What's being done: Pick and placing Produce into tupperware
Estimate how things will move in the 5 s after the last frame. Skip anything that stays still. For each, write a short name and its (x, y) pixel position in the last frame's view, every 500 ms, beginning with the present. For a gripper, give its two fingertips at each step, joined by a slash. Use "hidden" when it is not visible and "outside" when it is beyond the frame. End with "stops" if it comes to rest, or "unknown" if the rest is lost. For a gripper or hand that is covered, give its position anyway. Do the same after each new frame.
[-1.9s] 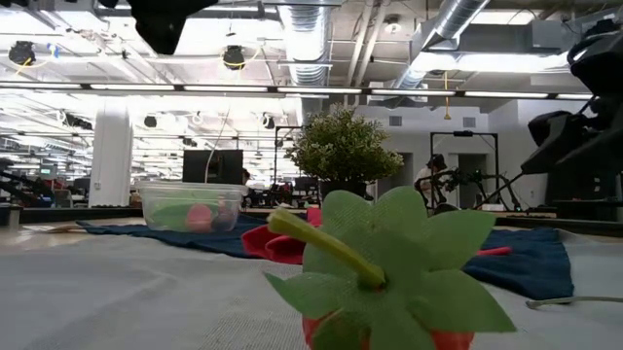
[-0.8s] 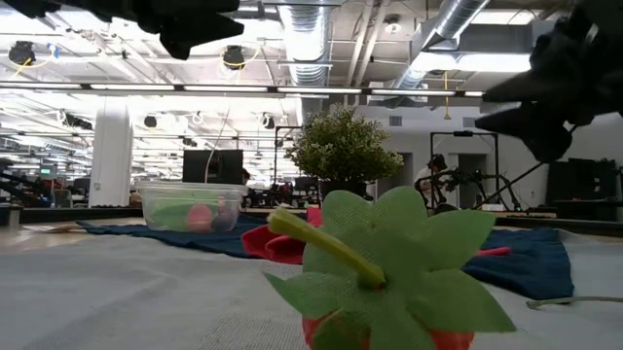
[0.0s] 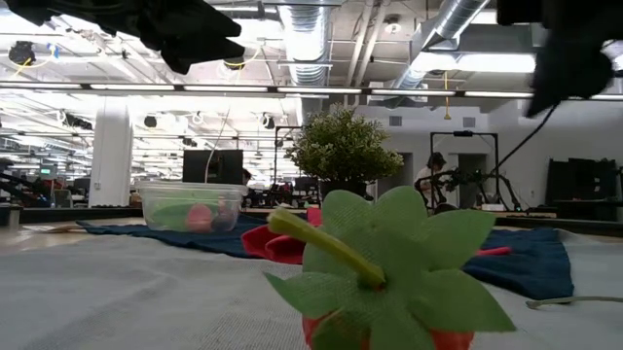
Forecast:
dark blueberry: hidden hidden hidden hidden hidden hidden hidden hidden (611, 257) (604, 267) (603, 267)
strawberry with green leaves: (389, 280) (389, 280) (389, 280) (389, 280) (386, 280) (381, 280) (377, 280) (378, 280) (382, 280) stops
robot's right gripper: (530, 87)/(524, 115) outside outside outside outside outside outside outside (597, 217)/(597, 217) (578, 195)/(573, 210) (603, 249)/(598, 256)

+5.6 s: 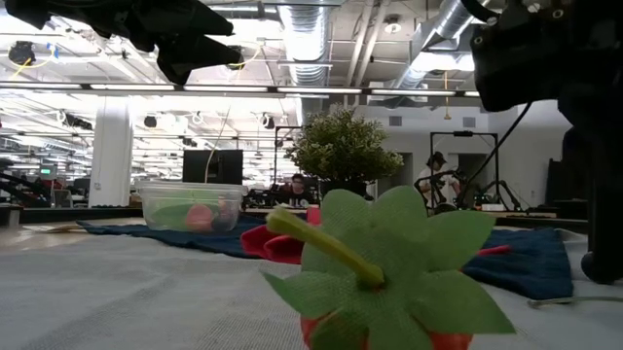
dark blueberry: (602, 267) hidden (603, 269) hidden hidden hidden hidden hidden (220, 219) stops
strawberry with green leaves: (388, 280) (346, 275) (370, 278) (438, 280) stops
robot's left gripper: (239, 56)/(232, 33) (239, 56)/(231, 33) (239, 57)/(231, 34) (239, 57)/(231, 34) (240, 52)/(232, 31) outside outside (162, 6)/outside stops
robot's right gripper: (609, 269)/(603, 272) (593, 298)/(590, 298) outside/(620, 289) (540, 205)/(539, 206) (341, 147)/(345, 149) (262, 129)/(267, 132) (227, 114)/(232, 118) (202, 179)/(208, 182) (186, 157)/(210, 172) (193, 168)/(218, 180) (264, 143)/(284, 154)

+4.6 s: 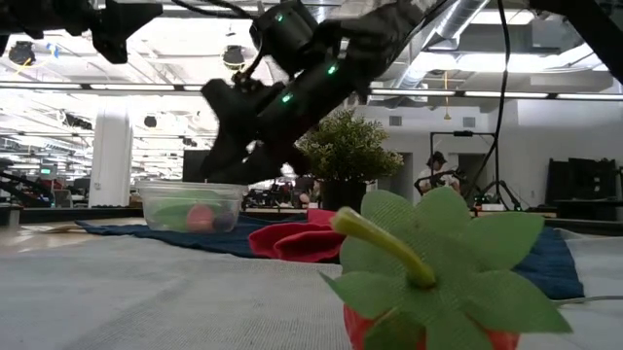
strawberry with green leaves: (438, 280) (438, 280) (438, 280) (438, 280) (438, 280) (438, 280) (438, 280) (438, 280) (438, 280) (437, 281) (407, 279)
robot's right gripper: (199, 170)/(224, 182) (282, 139)/(301, 152) (423, 101)/(432, 137) (532, 143)/(528, 175) (612, 180)/(589, 200) (606, 184)/(588, 203) outside outside outside outside outside

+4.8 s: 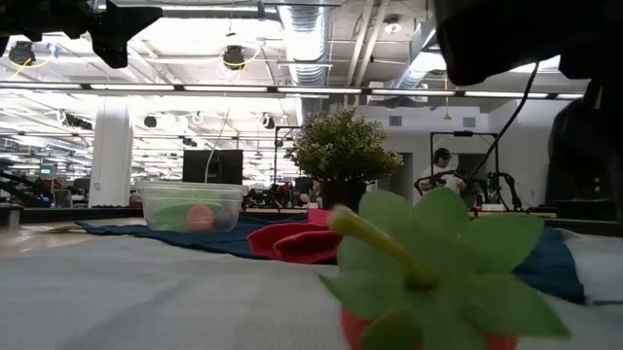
strawberry with green leaves: (436, 282) (404, 280) (418, 282) (406, 281) stops

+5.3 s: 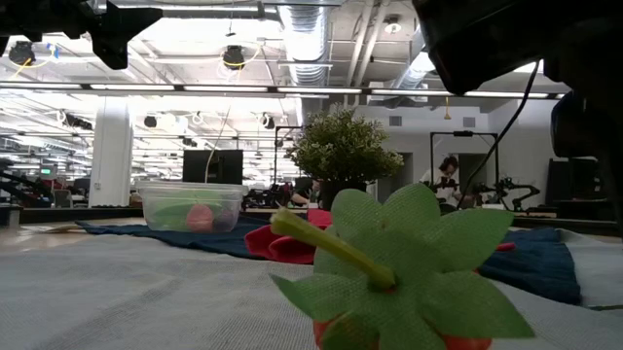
red cherry: hidden hidden (607, 231) (461, 194) (278, 147) (227, 148) (223, 197) (223, 209) stops
robot's left gripper: (162, 12)/outside (162, 12)/outside (162, 12)/outside (162, 12)/outside (162, 12)/outside (162, 11)/outside (162, 10)/outside (159, 5)/outside (182, 46)/(178, 24) (201, 48)/(185, 23) (211, 84)/(205, 65)
robot's right gripper: outside outside (570, 258)/(570, 258) (366, 138)/(366, 138) (238, 126)/(238, 126) (213, 134)/(213, 134) (202, 144)/(224, 156) (255, 113)/(276, 125) (376, 95)/(387, 96) (368, 118)/(375, 114) (358, 118)/(366, 113)

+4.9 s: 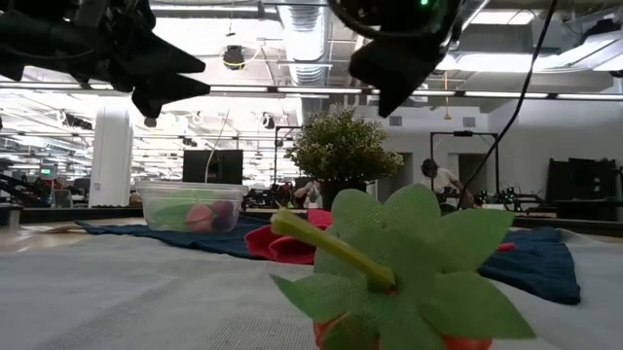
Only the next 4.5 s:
robot's left gripper: (210, 87)/(205, 69) (212, 69)/(203, 46) (213, 64)/(204, 41) (213, 63)/(203, 40) (213, 63)/(203, 39) stops
robot's right gripper: (385, 114)/(392, 107) (329, 82)/(336, 89) (387, 150)/(395, 154) (396, 197)/(407, 201) (402, 216)/(420, 220) (400, 218)/(416, 221) (392, 234)/(407, 235) (397, 223)/(409, 225) (413, 230)/(423, 231) (418, 231)/(422, 231)

